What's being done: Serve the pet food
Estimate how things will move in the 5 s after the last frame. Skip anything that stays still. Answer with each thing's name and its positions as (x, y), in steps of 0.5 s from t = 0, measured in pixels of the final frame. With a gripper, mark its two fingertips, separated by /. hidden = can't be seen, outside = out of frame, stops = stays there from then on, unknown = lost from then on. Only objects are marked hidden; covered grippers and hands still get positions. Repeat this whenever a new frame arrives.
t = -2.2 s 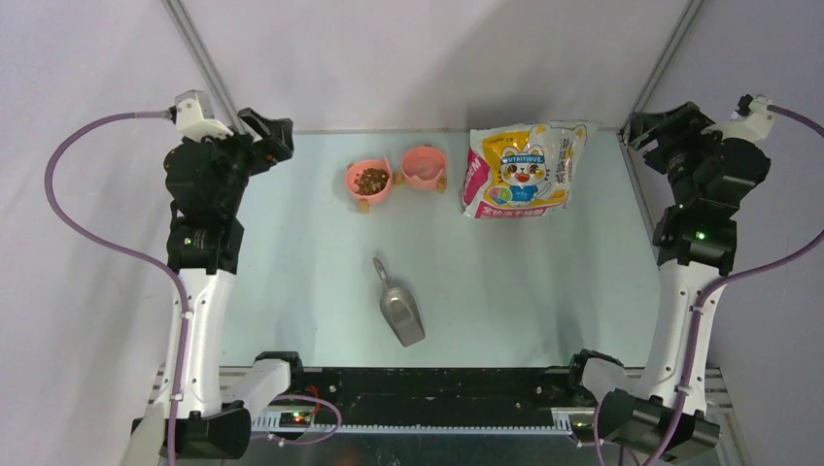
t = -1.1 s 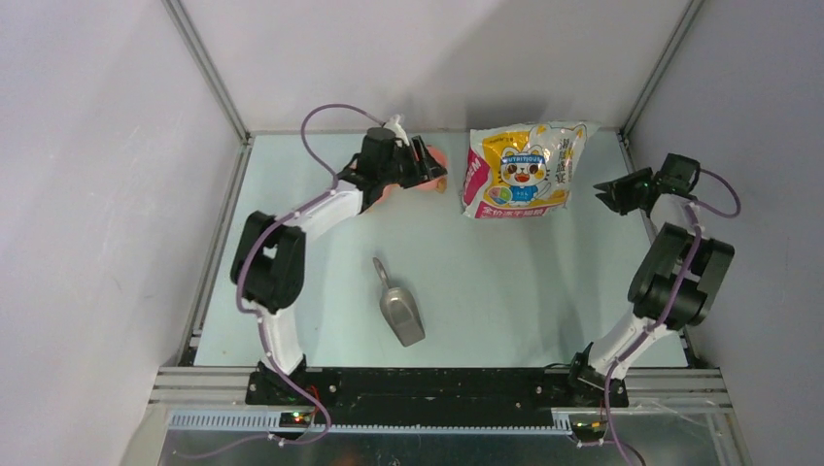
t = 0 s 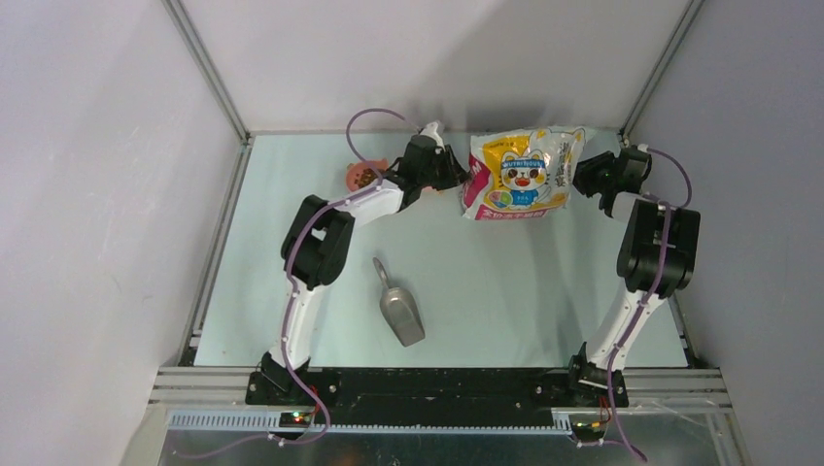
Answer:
colorful pet food bag: (521, 173) (503, 191) (496, 196) (488, 201) (487, 207) (486, 213) (485, 214) (483, 214) (464, 228) (443, 258) (437, 265)
robot's left gripper: (467, 179)/(471, 178) (450, 206)/(452, 206) (422, 236)/(423, 236) (418, 178)/(422, 177) (452, 185)/(452, 185) (441, 222)/(441, 222) (424, 199)/(431, 198) (449, 199)/(465, 192) (430, 233)/(440, 228) (408, 271)/(419, 267) (398, 252)/(412, 248)
robot's right gripper: (562, 167)/(564, 173) (535, 188)/(538, 193) (544, 217)/(547, 224) (537, 245)/(542, 252) (506, 247)/(510, 254) (503, 245)/(506, 252) (540, 219)/(549, 242) (519, 198)/(526, 224) (486, 203)/(495, 222) (460, 232)/(471, 249) (460, 244)/(471, 265)

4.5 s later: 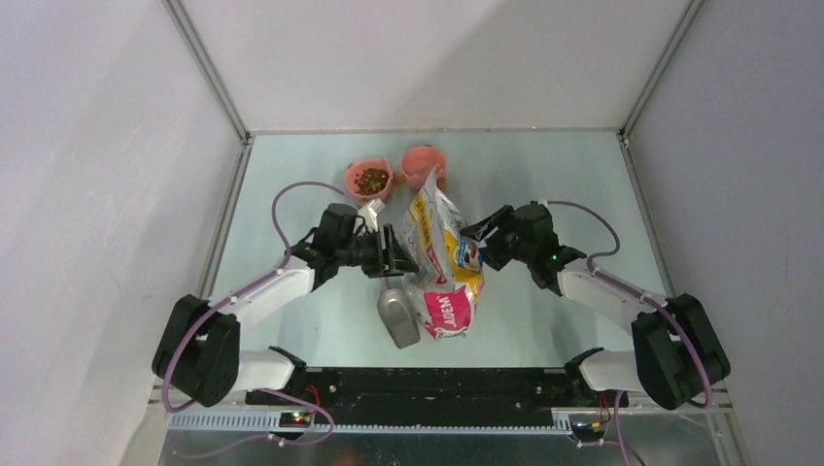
robot's left gripper: (406, 272)/(418, 268) (398, 246)/(411, 243) (363, 194)/(384, 193) (388, 202)/(405, 205) (398, 204)/(413, 206) (400, 204)/(416, 206) (407, 212)/(422, 214) (420, 222)/(434, 223) (420, 228)/(432, 228) (424, 235)/(434, 235) (432, 233)/(432, 233)
robot's right gripper: (460, 234)/(470, 252) (461, 245)/(472, 266) (482, 217)/(493, 224) (438, 229)/(448, 233) (435, 227)/(438, 229) stops

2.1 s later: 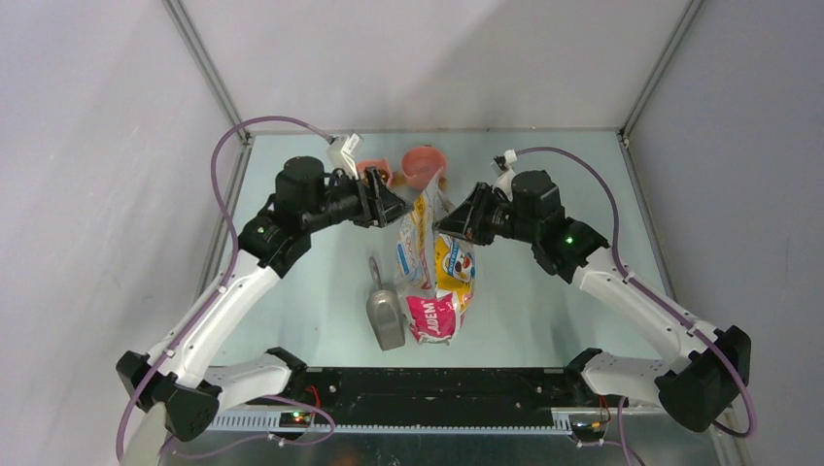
robot's left gripper: (398, 204)/(414, 206) (401, 204)/(416, 206) (412, 216)/(427, 218) (421, 223)/(433, 223) (420, 230)/(434, 231) (427, 235)/(433, 234) (433, 234)/(433, 234) (419, 233)/(419, 233) (417, 226)/(429, 227) (424, 235)/(438, 236) (427, 238)/(435, 238)
robot's right gripper: (434, 227)/(437, 228) (431, 224)/(433, 225) (431, 229)/(431, 229) (431, 230)/(431, 230) (431, 229)/(431, 229) (431, 230)/(431, 230) (437, 230)/(437, 230) (454, 229)/(454, 229) (441, 229)/(441, 229) (436, 230)/(436, 230) (434, 230)/(434, 230)

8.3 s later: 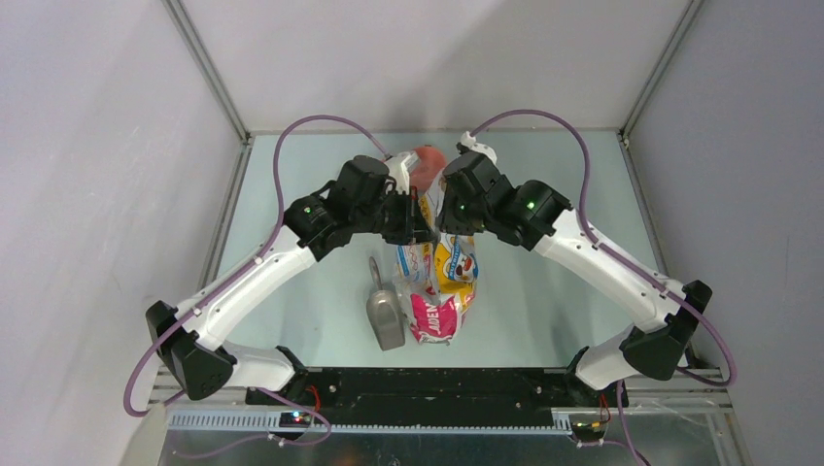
robot's right gripper: (439, 222)/(440, 222) (436, 215)/(438, 215) (437, 228)/(441, 228) (434, 222)/(436, 222) (434, 219)/(436, 220) (434, 234)/(440, 236) (428, 227)/(438, 231) (429, 232)/(433, 233) (426, 235)/(429, 235) (428, 235)/(428, 235) (434, 236)/(434, 236)

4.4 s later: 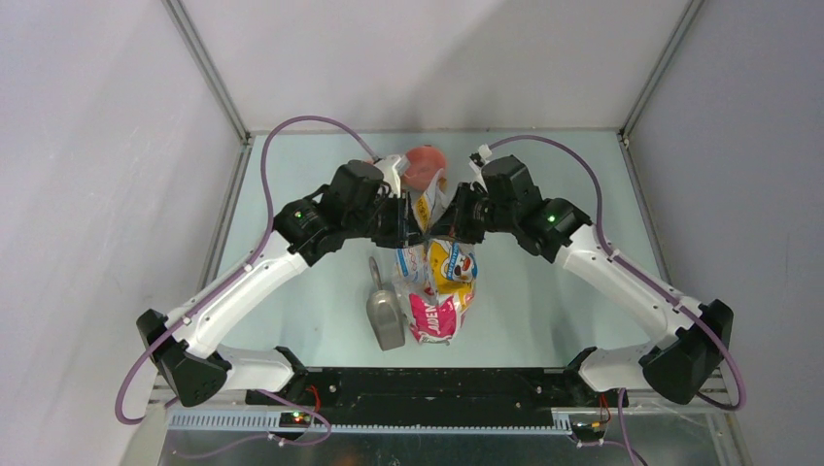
robot's right gripper: (427, 235)/(427, 235) (434, 235)/(434, 235) (438, 235)/(438, 235) (454, 233)/(454, 233) (444, 233)/(444, 233) (428, 235)/(428, 235) (431, 235)/(431, 235) (434, 237)/(434, 237) (444, 240)/(444, 240) (441, 237)/(441, 237) (430, 236)/(430, 236)

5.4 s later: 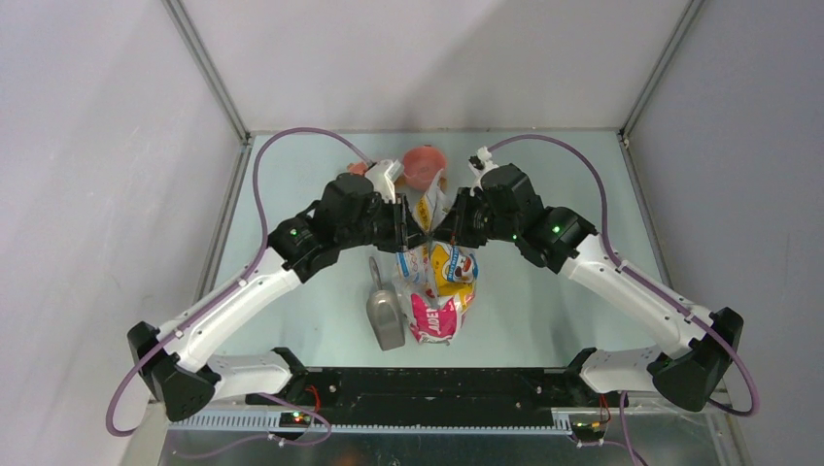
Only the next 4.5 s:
robot's right gripper: (431, 237)/(431, 237) (436, 240)/(436, 240) (435, 239)/(436, 239) (429, 236)/(434, 237) (424, 228)/(429, 229) (431, 221)/(431, 222) (432, 220)/(432, 220) (434, 223)/(434, 223) stops

